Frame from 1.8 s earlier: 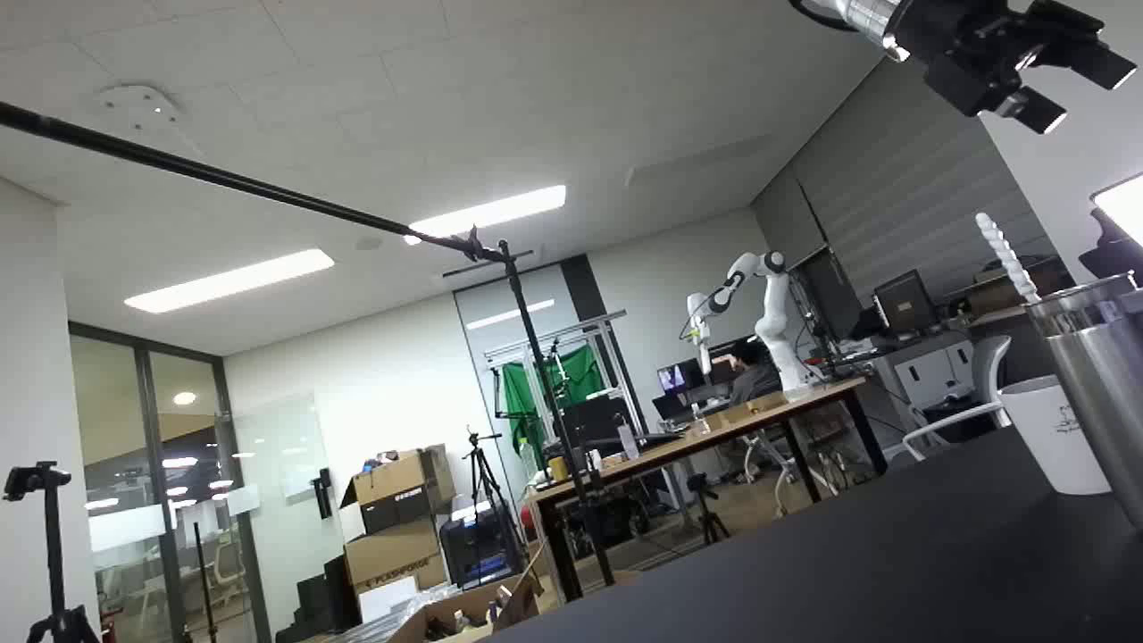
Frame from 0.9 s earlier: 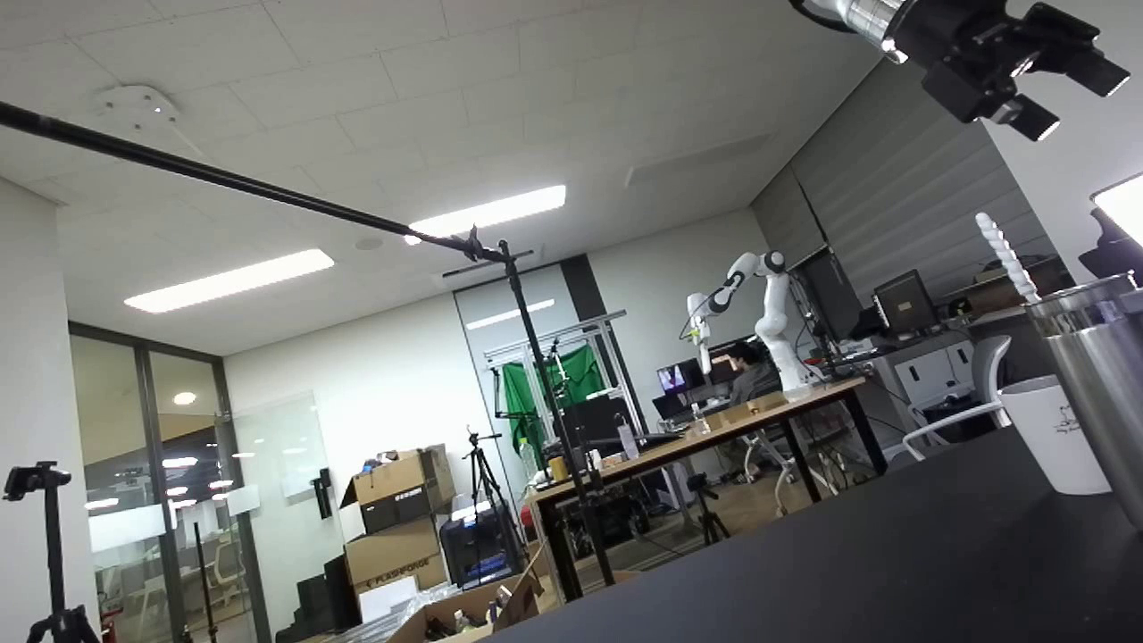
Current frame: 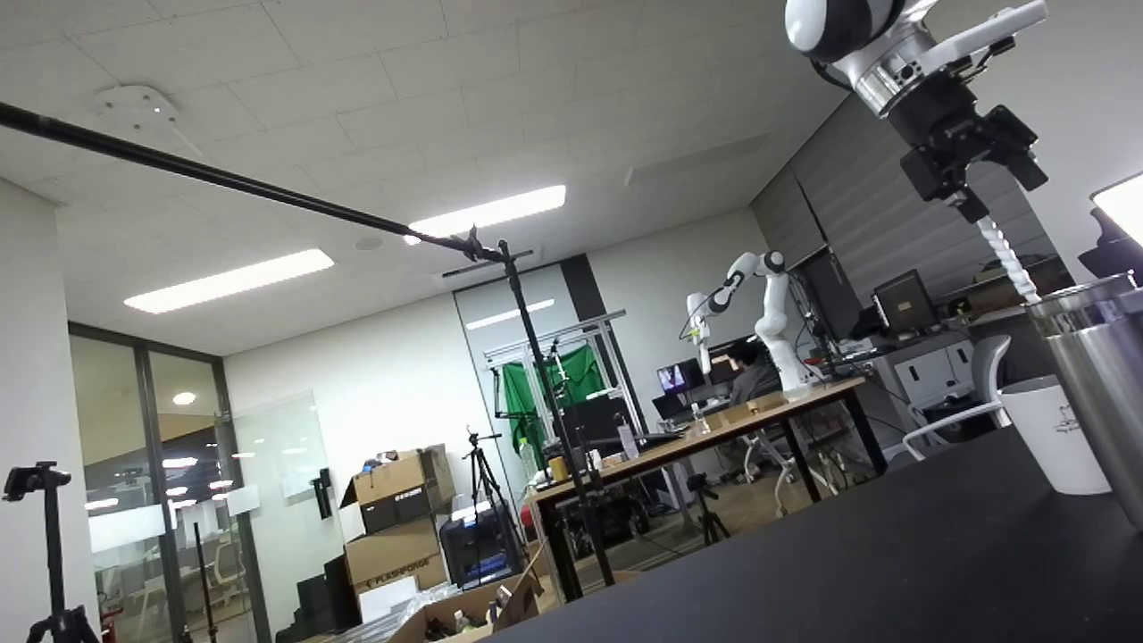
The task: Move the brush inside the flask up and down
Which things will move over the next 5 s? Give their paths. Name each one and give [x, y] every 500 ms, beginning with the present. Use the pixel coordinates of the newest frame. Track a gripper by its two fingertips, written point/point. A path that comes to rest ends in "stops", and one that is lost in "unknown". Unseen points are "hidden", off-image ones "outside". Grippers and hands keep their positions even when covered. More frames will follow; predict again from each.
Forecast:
white bottle brush: [1050, 325] [1050, 325] [1050, 325] [1057, 321] [1077, 312] [1098, 303] [1116, 285] [1127, 256] [1128, 227] [1128, 198] [1128, 178]
stainless steel flask: [1120, 397] [1120, 397] [1120, 397] [1120, 397] [1128, 385] [1136, 374] [1139, 364] [1141, 348] [1141, 328] [1141, 308] hidden
gripper: [1035, 186]/[983, 216] [1036, 214]/[961, 246] [1026, 229]/[968, 252] [1010, 250]/[995, 256] [1027, 245]/[1013, 252] [1040, 238]/[1027, 246] [1068, 222]/[1054, 230] [1097, 211]/[1083, 218] [1112, 204]/[1098, 210] [1101, 157]/[1088, 163] [1084, 135]/[1072, 141]

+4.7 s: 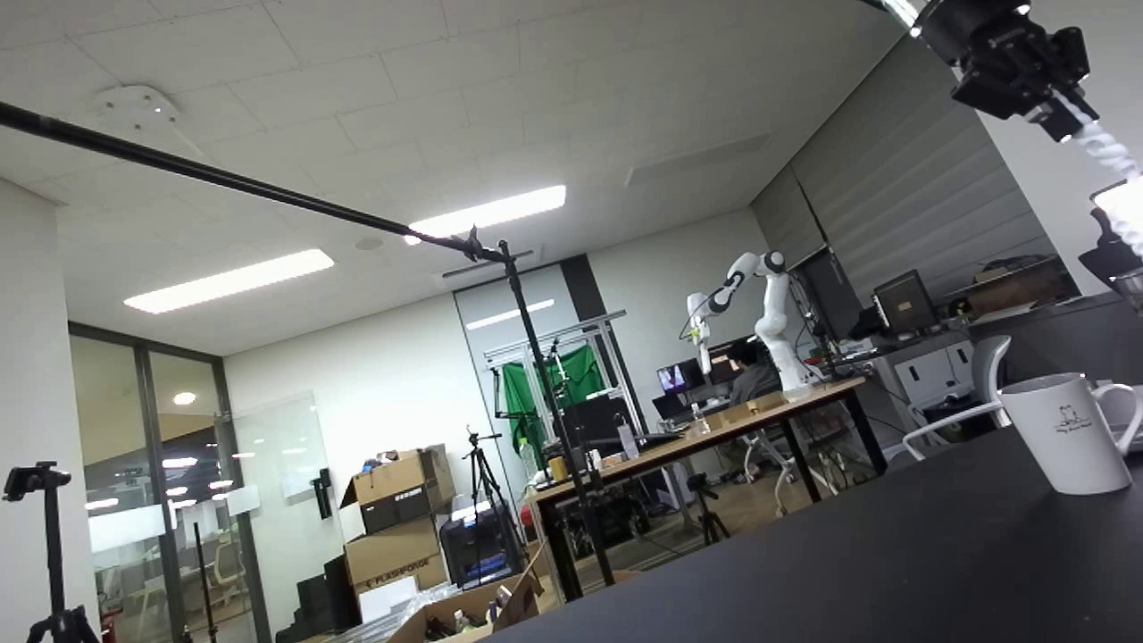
white bottle brush: [1129, 184] [1127, 172] [1126, 161] [1126, 156] [1128, 177] [1131, 195] [1132, 172] [1133, 186] [1133, 171] [1133, 159] [1134, 193]
gripper: [1084, 128]/[1072, 134] [1108, 170]/[1096, 176] [1129, 183]/[1119, 190] [1082, 121]/[1073, 128] outside/[1141, 210] [1123, 181]/[1113, 187] [1107, 143]/[1097, 149] outside/[1138, 209] [1127, 156]/[1116, 162] [1139, 151]/[1127, 158] outside/[1137, 207]

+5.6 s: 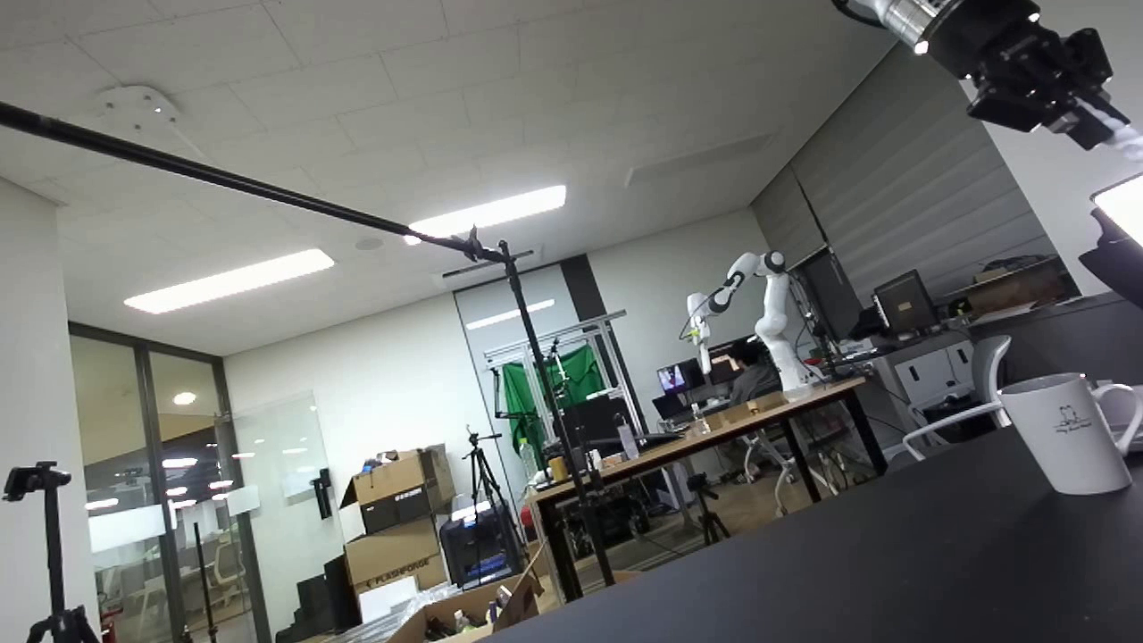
white bottle brush: [1132, 145] [1137, 166] [1136, 195] [1136, 150] [1133, 140] [1127, 123] [1121, 125] [1115, 129] [1121, 119] [1130, 118] [1134, 130]
gripper: [1113, 133]/[1102, 141] [1141, 164]/[1129, 171] outside/[1141, 201] [1136, 150]/[1124, 158] [1118, 132]/[1107, 140] [1099, 106]/[1088, 113] [1064, 73]/[1053, 80] [1031, 53]/[1021, 60] [1040, 53]/[1030, 60] [1113, 98]/[1102, 106] outside/[1133, 148]

